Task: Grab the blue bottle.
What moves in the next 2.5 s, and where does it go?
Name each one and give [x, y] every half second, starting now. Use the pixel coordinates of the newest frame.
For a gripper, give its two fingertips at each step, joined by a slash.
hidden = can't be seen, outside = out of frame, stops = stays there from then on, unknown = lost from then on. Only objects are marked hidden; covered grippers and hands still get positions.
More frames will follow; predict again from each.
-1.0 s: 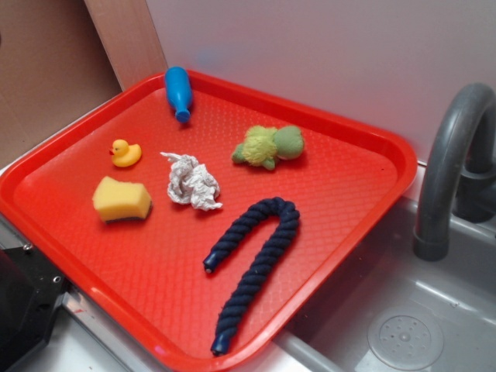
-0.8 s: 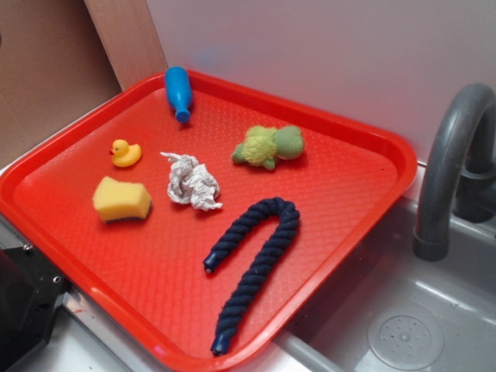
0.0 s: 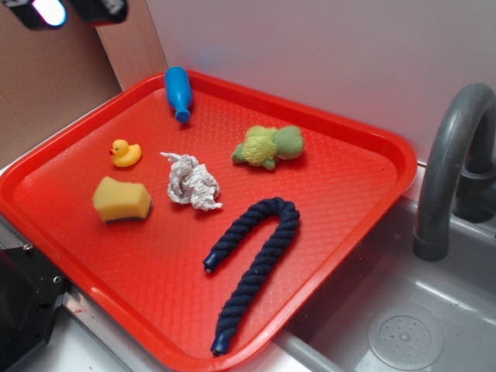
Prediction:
blue bottle: [179, 91] [179, 91] [179, 91] [177, 93] [169, 99] [157, 113]
robot's right gripper: [61, 22]/[109, 16] [113, 46]/[162, 40] [138, 72]/[185, 66] [141, 83]/[186, 77] [154, 96]/[184, 93] [143, 97]/[174, 99]

